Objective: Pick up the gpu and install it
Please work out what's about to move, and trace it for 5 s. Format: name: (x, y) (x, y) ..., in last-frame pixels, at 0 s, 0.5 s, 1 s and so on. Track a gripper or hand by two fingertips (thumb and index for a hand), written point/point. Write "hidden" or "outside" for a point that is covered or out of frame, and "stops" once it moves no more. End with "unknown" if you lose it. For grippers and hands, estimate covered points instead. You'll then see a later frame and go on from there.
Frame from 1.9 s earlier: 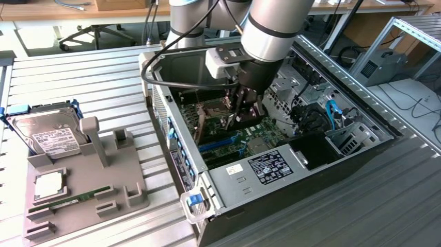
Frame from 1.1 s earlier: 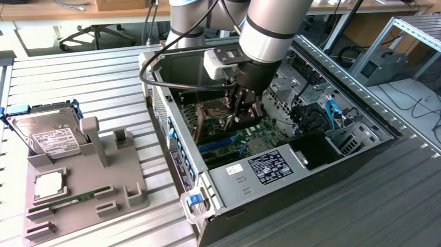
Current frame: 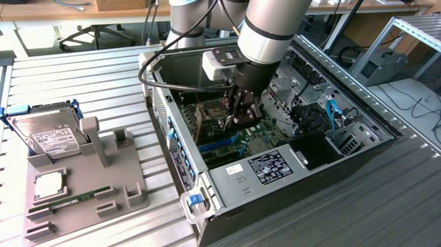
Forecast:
gripper: (230, 119)/(233, 125) (230, 119)/(233, 125) (229, 119)/(232, 125) (229, 120)/(232, 126) (228, 120)/(231, 126) (226, 121)/(229, 127) (226, 122)/(229, 128) (225, 124)/(228, 130) stops

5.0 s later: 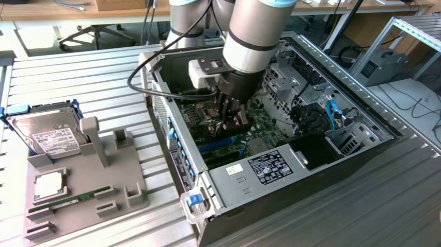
gripper: (223, 126)/(226, 132) (222, 129)/(225, 135) (222, 128)/(224, 134) (221, 128)/(224, 134) (220, 129)/(223, 135) (220, 129)/(223, 135) (219, 129)/(222, 135) (219, 130)/(222, 136) (218, 131)/(221, 137) stops

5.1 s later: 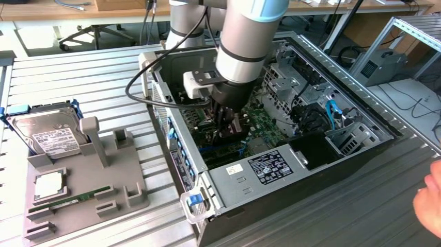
human hand: (427, 178)/(433, 165) (428, 178)/(435, 164) (432, 179)/(438, 169) (438, 180)/(440, 177) (434, 180)/(440, 167) (430, 179)/(436, 165) (428, 179)/(433, 165) (426, 180)/(431, 165) outside outside outside

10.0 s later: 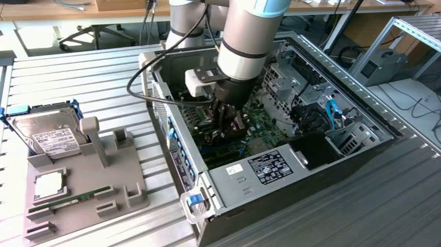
gripper: (216, 129)/(221, 140) (217, 124)/(223, 134) (218, 120)/(224, 130) (225, 123)/(227, 126) (234, 122)/(234, 122) (238, 121)/(238, 121) (238, 121)/(238, 121) (238, 121)/(238, 121) (238, 121)/(238, 121) (232, 123)/(232, 123) (229, 123)/(229, 123)

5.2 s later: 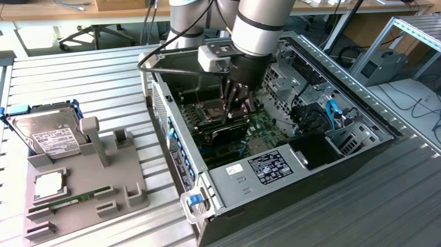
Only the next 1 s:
gripper: (227, 121)/(227, 122) (223, 122)/(223, 122) (217, 125)/(217, 125)

